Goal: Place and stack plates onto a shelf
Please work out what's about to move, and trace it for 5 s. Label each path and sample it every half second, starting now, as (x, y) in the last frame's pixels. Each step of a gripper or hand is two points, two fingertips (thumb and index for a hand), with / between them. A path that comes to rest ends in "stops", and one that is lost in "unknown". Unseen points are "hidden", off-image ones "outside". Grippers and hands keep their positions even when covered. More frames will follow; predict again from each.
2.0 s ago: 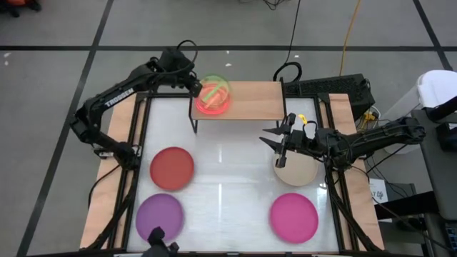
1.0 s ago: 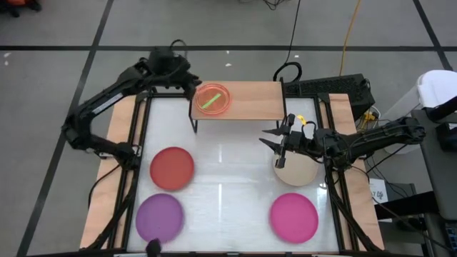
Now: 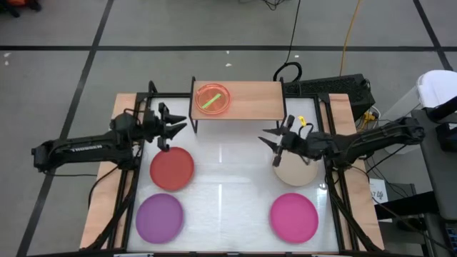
beige plate: (296, 165) (296, 165) (296, 165) (293, 161) (282, 143) (270, 125) (260, 106) (257, 95) (257, 99) stops
robot's left gripper: (187, 118)/(187, 124) (188, 118)/(188, 124) (189, 120)/(189, 126) (189, 120)/(190, 126) (189, 120)/(190, 126) (189, 120)/(190, 126) (189, 120)/(190, 126) (189, 120)/(190, 125) (189, 120)/(190, 126) (190, 122)/(190, 128) (193, 124)/(194, 130)
robot's right gripper: (259, 136)/(261, 130) (257, 134)/(259, 128) (271, 171)/(271, 165) (281, 180)/(283, 175) (283, 177)/(283, 176) (263, 173)/(263, 173) (256, 124)/(256, 124) (250, 115)/(250, 115) (249, 117)/(250, 114) (244, 122)/(246, 115) (248, 149)/(249, 142)

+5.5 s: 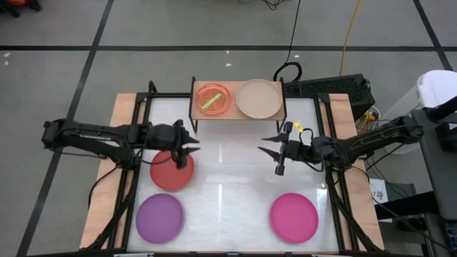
red plate: (172, 168) (172, 168) (175, 168) (179, 168) (185, 166) (197, 161) (223, 128) (249, 94) (258, 95) stops
robot's left gripper: (200, 143)/(200, 149) (191, 165)/(192, 171) (191, 177)/(192, 182) (195, 178)/(196, 183) (191, 180)/(192, 186) (198, 180)/(198, 180) (225, 141)/(225, 141) (243, 109)/(243, 110) (248, 108)/(247, 111) (244, 95)/(243, 103) (212, 101)/(212, 111)
robot's right gripper: (258, 146)/(260, 139) (258, 147)/(260, 140) (258, 147)/(260, 140) (258, 148)/(260, 140) (258, 148)/(259, 141) (258, 148)/(259, 141) (260, 149)/(262, 141) (274, 155)/(274, 147) stops

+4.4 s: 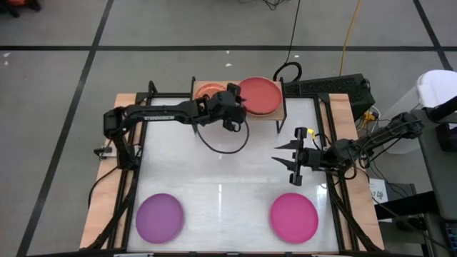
pink plate: (293, 218) (293, 218) (293, 218) (293, 218) (293, 218) (293, 218) (294, 219) (295, 220) (295, 221) (283, 222) (255, 195)
robot's left gripper: (246, 98)/(245, 106) (221, 96)/(222, 106) (194, 129)/(194, 138) (193, 135)/(193, 144) stops
robot's right gripper: (273, 155)/(274, 147) (272, 155)/(273, 147) (271, 153)/(272, 145) (266, 155)/(267, 148) (261, 164)/(262, 158) (274, 181)/(274, 176) (282, 189)/(282, 185) (281, 196)/(281, 191) (282, 202)/(282, 198) (281, 200)/(281, 200) (259, 174)/(259, 174)

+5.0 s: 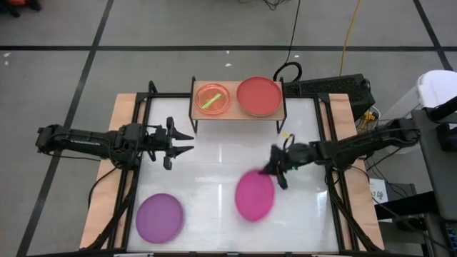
pink plate: (255, 195) (251, 104) (254, 99) (257, 94) (259, 91) stops
robot's left gripper: (194, 139)/(194, 147) (195, 139)/(194, 147) (195, 139)/(194, 147) (195, 139)/(194, 147) (195, 139)/(195, 147) (192, 158)/(192, 166) (174, 187)/(173, 193) (172, 192)/(170, 198) (173, 197)/(171, 203) stops
robot's right gripper: (259, 174)/(259, 174) (270, 100)/(270, 100) (277, 88)/(278, 88) (276, 89)/(280, 88) (263, 100)/(266, 94) (259, 114)/(261, 106) (256, 123)/(257, 114) stops

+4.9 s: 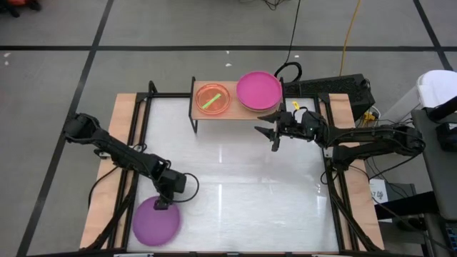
purple plate: (156, 221) (156, 221) (160, 218) (164, 214) (163, 216) (168, 216) (172, 216) (196, 179) (236, 105) (258, 83) (247, 87)
robot's left gripper: (173, 198)/(171, 205) (172, 200)/(171, 205) (180, 199)/(179, 202) (183, 196)/(182, 199) (179, 197)/(178, 200) (177, 194)/(175, 199) (180, 194)/(180, 195) (203, 156)/(203, 156) (230, 79)/(230, 80) (251, 59)/(251, 60) (249, 53)/(251, 60)
robot's right gripper: (255, 126)/(256, 118) (255, 126)/(256, 118) (255, 126)/(256, 118) (256, 129)/(258, 121) (262, 129)/(263, 121) (262, 129)/(263, 121) (262, 129)/(263, 121) (262, 128)/(264, 120) (266, 124)/(268, 116) stops

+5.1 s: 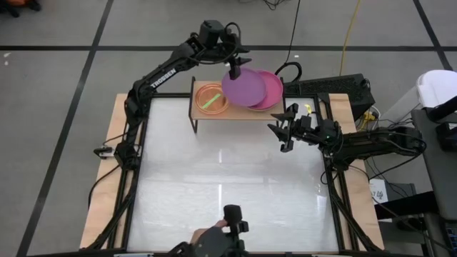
purple plate: (244, 88) (244, 88) (244, 88) (250, 88) (257, 88) stops
human hand: (228, 238)/(226, 222) (190, 241)/(183, 228) (196, 241)/(190, 231) outside outside outside outside outside outside outside outside
robot's left gripper: (248, 51)/(250, 59) (217, 61)/(220, 68) (216, 79)/(218, 86) (230, 79)/(231, 87) (224, 73)/(226, 81) (189, 93)/(189, 94) (175, 113)/(175, 114) (172, 120)/(172, 121) (180, 128)/(181, 129) stops
robot's right gripper: (268, 123)/(270, 114) (268, 123)/(270, 114) (268, 123)/(270, 114) (268, 123)/(270, 114) (270, 127)/(271, 118) (289, 131)/(289, 122) (285, 128)/(286, 118) (291, 130)/(293, 121) (284, 133)/(287, 125) (284, 133)/(286, 126) (284, 131)/(284, 130)

